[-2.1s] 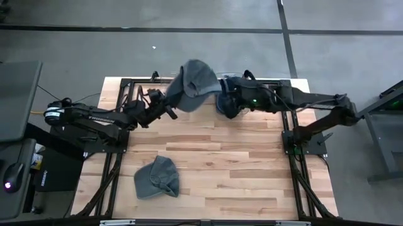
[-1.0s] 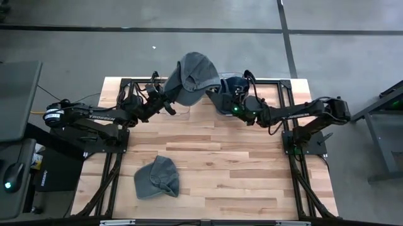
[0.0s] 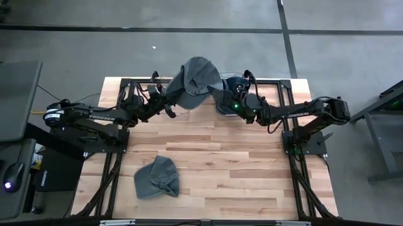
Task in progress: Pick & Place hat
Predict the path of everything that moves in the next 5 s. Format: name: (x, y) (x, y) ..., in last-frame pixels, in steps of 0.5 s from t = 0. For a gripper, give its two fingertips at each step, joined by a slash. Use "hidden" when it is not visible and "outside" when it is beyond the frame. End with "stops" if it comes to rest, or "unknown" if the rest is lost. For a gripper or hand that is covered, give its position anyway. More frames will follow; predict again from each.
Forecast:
gray baseball cap: (194, 83) (194, 83) (194, 85) (195, 89) (191, 97) (193, 89) (195, 79) (193, 80) (191, 79) (188, 79) (186, 79)
robot's left gripper: (184, 89)/(184, 89) (185, 90)/(185, 90) (186, 92)/(186, 93) (179, 87)/(181, 95) (170, 84)/(173, 91) (172, 89)/(175, 95) (174, 92)/(176, 98) (176, 93)/(179, 100) (175, 91)/(179, 97) (176, 94)/(176, 94) (176, 94)/(177, 94)
robot's right gripper: (208, 87)/(210, 88) (207, 88)/(207, 88) (206, 90)/(206, 89) (206, 91)/(206, 91) (203, 98)/(203, 98) (205, 88)/(206, 88) (208, 78)/(208, 78) (206, 78)/(206, 78) (202, 79)/(202, 79) stops

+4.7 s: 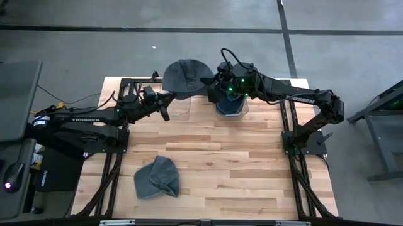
gray baseball cap: (188, 79) (185, 80) (182, 80) (180, 80) (178, 80) (174, 81) (170, 81) (173, 86) (177, 90) stops
robot's left gripper: (176, 94)/(176, 94) (177, 94)/(179, 97) (175, 91)/(178, 95) (176, 94)/(176, 94) (176, 94)/(176, 94) (169, 93)/(169, 93) (166, 93)/(166, 93) (168, 94)/(168, 94) (171, 97)/(171, 97) stops
robot's right gripper: (202, 79)/(202, 79) (198, 79)/(198, 79) (195, 80)/(195, 80) (194, 81)/(195, 80) (195, 81)/(199, 76) (217, 72)/(223, 67) (221, 80)/(226, 74) (221, 83)/(226, 77) (222, 85)/(226, 78) stops

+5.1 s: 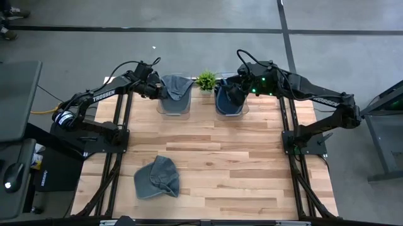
robot's left gripper: (167, 97)/(169, 97) (164, 96)/(169, 96) (164, 94)/(169, 95) (156, 87)/(162, 88) (147, 102)/(152, 106) (151, 112)/(155, 116) (146, 117)/(150, 122) (144, 135)/(147, 140) (144, 146)/(145, 150) (144, 149)/(145, 153) (146, 152)/(146, 157)
robot's right gripper: (222, 87)/(227, 80) (222, 87)/(227, 80) (222, 87)/(227, 81) (222, 88)/(227, 81) (223, 91)/(227, 84) (226, 94)/(231, 87) (227, 103)/(232, 95) (226, 116)/(229, 110) (225, 122)/(228, 115) (225, 123)/(228, 116) (226, 128)/(228, 121)

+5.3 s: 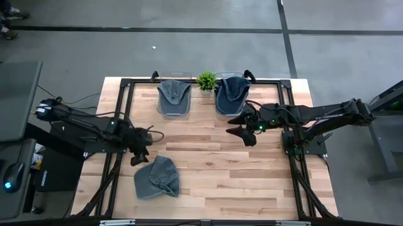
gray baseball cap: (157, 178) (157, 178) (158, 179) (158, 179) (158, 180) (157, 181) (163, 172) (169, 163) (173, 151) (171, 125) (169, 100)
robot's left gripper: (148, 155)/(147, 161) (150, 163)/(149, 170) (152, 169)/(151, 175) (153, 171)/(153, 177) (153, 174)/(153, 175) (154, 174)/(154, 174) (156, 172)/(156, 172) (161, 163)/(161, 163) (165, 150)/(165, 150) (164, 127)/(164, 127) (159, 98)/(159, 98)
robot's right gripper: (226, 131)/(228, 124) (227, 133)/(228, 125) (227, 135)/(228, 128) (228, 137)/(228, 129) (228, 137)/(229, 129) (228, 137)/(229, 129) (229, 138)/(229, 131) (230, 136)/(231, 129) (229, 132)/(231, 124) (228, 125)/(231, 118) (228, 117)/(231, 111)

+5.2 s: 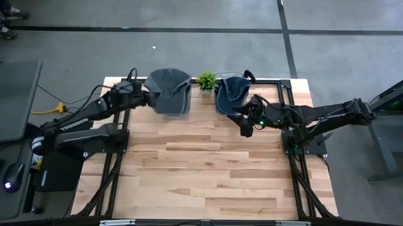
gray baseball cap: (169, 90) (173, 87) (176, 91) (176, 94) stops
robot's left gripper: (160, 93)/(160, 93) (168, 88)/(168, 88) (168, 91)/(168, 91) (168, 94)/(168, 94) (168, 95)/(168, 95) (167, 94)/(172, 95) (161, 90)/(168, 91) (155, 92)/(161, 94) (162, 100)/(162, 100) (165, 112)/(165, 112) (160, 114)/(160, 114)
robot's right gripper: (227, 115)/(231, 109) (227, 113)/(230, 106) (227, 111)/(231, 104) (228, 110)/(232, 104) (229, 113)/(232, 106) (229, 116)/(232, 109) (242, 109)/(244, 102) (260, 105)/(263, 99) (270, 103)/(274, 97) (275, 106)/(276, 103) (273, 110)/(273, 110)

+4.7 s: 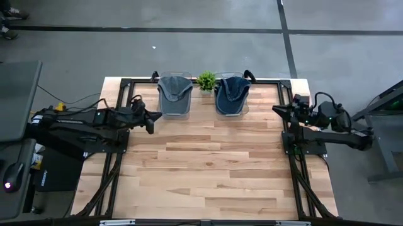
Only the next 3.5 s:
robot's left gripper: (162, 114)/(162, 114) (160, 115)/(160, 115) (162, 118)/(162, 118) (162, 117)/(162, 117) (163, 119)/(163, 119) (163, 122)/(163, 122) stops
robot's right gripper: (272, 108)/(273, 107) (270, 111)/(271, 111) (262, 112)/(262, 112) (257, 115)/(257, 115) (254, 121)/(254, 121) stops

